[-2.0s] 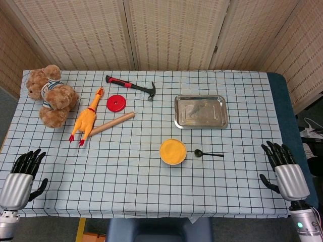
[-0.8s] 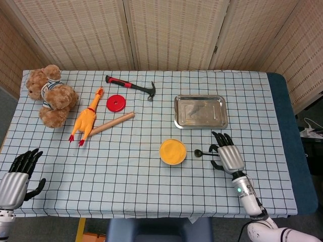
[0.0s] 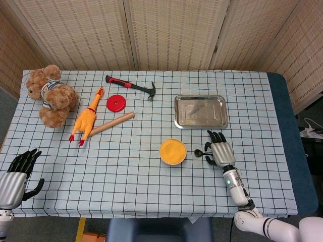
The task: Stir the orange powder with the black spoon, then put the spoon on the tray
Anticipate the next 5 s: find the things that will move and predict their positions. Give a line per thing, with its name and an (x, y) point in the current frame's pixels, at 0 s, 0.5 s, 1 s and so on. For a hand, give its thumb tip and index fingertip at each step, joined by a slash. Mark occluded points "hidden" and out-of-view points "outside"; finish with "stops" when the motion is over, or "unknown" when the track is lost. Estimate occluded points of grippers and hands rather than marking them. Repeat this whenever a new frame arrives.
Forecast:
black spoon: (207, 154) (207, 154) (207, 154) (208, 154) (209, 152) (198, 141) (183, 142) (178, 147) (180, 150) (181, 147) (180, 144)
right robot hand: (206, 156)/(206, 151) (205, 155)/(204, 152) (204, 155)/(204, 153) (205, 155)/(204, 153) (206, 153)/(205, 151) (196, 143)/(195, 141) (180, 144)/(179, 141) (175, 149)/(174, 146) (178, 152)/(177, 149) (179, 149)/(177, 146) (180, 146)/(178, 141)

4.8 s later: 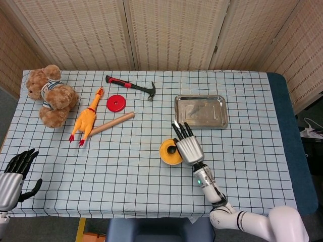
right robot hand: (178, 147)/(176, 144) (186, 143)/(182, 136) (193, 140)/(188, 129) (193, 138)/(189, 130) (190, 138)/(188, 132) (190, 138)/(189, 134) (191, 138)/(190, 136) (192, 138)/(190, 131) (192, 139)/(190, 134) (191, 138)/(189, 135) (190, 136)/(188, 131)

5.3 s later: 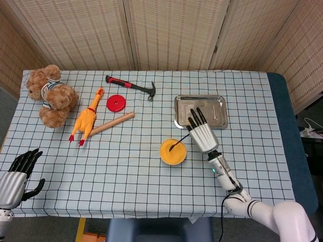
black spoon: (180, 141) (178, 141) (178, 145) (179, 146) (178, 140) (178, 142) (179, 146) (182, 149) (182, 151) (181, 150) (179, 147)
right robot hand: (191, 135)/(188, 128) (189, 136)/(186, 128) (188, 139)/(185, 132) (189, 140)/(186, 132) (189, 134)/(186, 127) (188, 137)/(186, 129) (190, 141)/(187, 134) (193, 142)/(190, 135) (193, 144)/(190, 137) (190, 143)/(187, 135) (187, 140)/(185, 133)

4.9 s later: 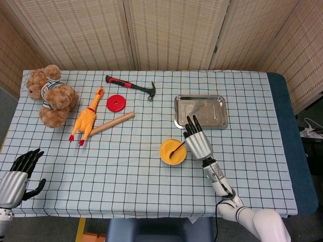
black spoon: (179, 147) (180, 146) (183, 151) (181, 150) (180, 147) (178, 143) (177, 140) (176, 144) (179, 149) (180, 147) (186, 138)
right robot hand: (187, 141)/(184, 133) (190, 140)/(188, 133) (193, 144)/(191, 137) (189, 143)/(187, 135) (186, 141)/(184, 133) (187, 137)/(185, 130) (187, 135)/(185, 127) (184, 140)/(183, 132) (187, 144)/(185, 136) (189, 141)/(187, 134) (196, 134)/(194, 126)

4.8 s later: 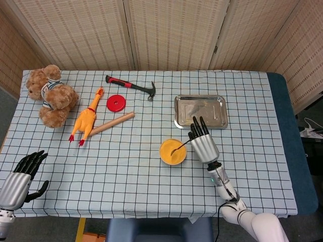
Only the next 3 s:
black spoon: (181, 146) (192, 127) (201, 120) (202, 119) stops
right robot hand: (191, 140)/(189, 133) (203, 124)/(202, 116) (212, 120)/(213, 111) (213, 118)/(214, 110) (214, 117)/(214, 103) (210, 125)/(208, 105) (232, 154)/(232, 129)

